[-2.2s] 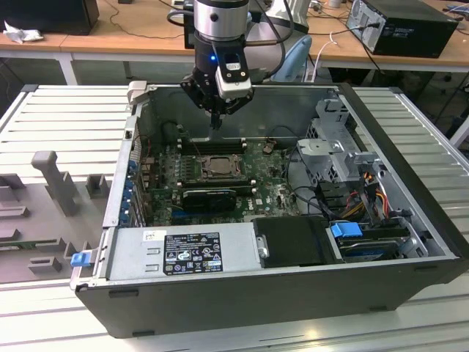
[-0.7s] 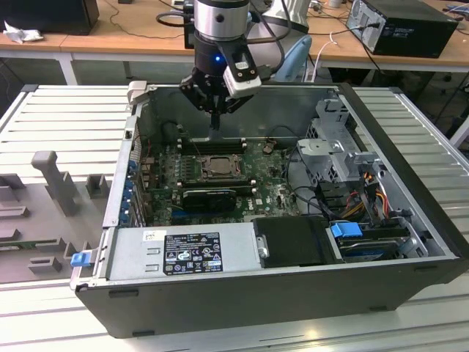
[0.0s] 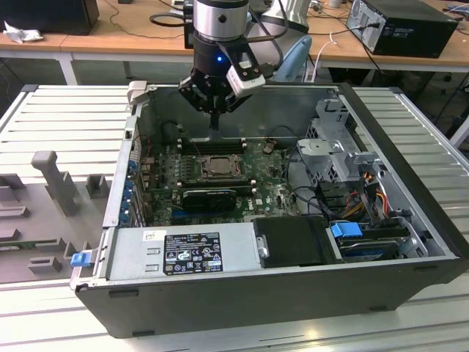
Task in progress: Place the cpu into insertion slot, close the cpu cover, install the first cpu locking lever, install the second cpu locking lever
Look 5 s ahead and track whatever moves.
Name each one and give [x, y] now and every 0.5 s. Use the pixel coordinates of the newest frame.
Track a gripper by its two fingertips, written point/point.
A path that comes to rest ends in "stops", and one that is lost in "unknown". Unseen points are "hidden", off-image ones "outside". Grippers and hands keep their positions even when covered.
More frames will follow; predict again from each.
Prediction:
gripper: [214, 128]/[213, 128] [207, 129]/[207, 129] [206, 131]/[206, 131] [196, 134]/[195, 134] [190, 138]/[190, 138] [190, 140]/[189, 140] [186, 141]/[186, 141] [183, 142]/[183, 142] [182, 142]/[182, 142] [183, 139]/[182, 139] [195, 141]/[195, 141]

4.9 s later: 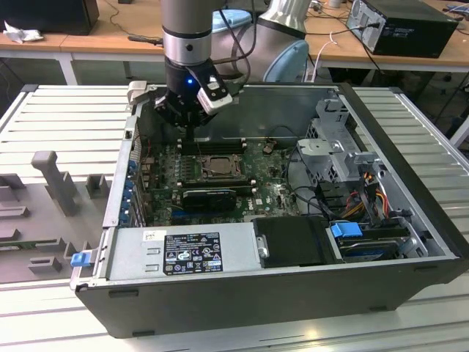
thin metal cpu locking lever: [198, 144] [209, 147] [216, 149] [216, 149] [216, 149] [216, 149] [216, 149] [217, 150] [218, 152] [219, 154] [219, 155]
gripper: [192, 141]/[192, 141] [200, 142]/[199, 142] [201, 143]/[201, 143] [201, 139]/[201, 139] [209, 139]/[209, 139] [215, 142]/[215, 142] [218, 143]/[218, 143] [222, 145]/[221, 145] [224, 147]/[224, 147] [225, 150]/[225, 150] [226, 151]/[225, 151]

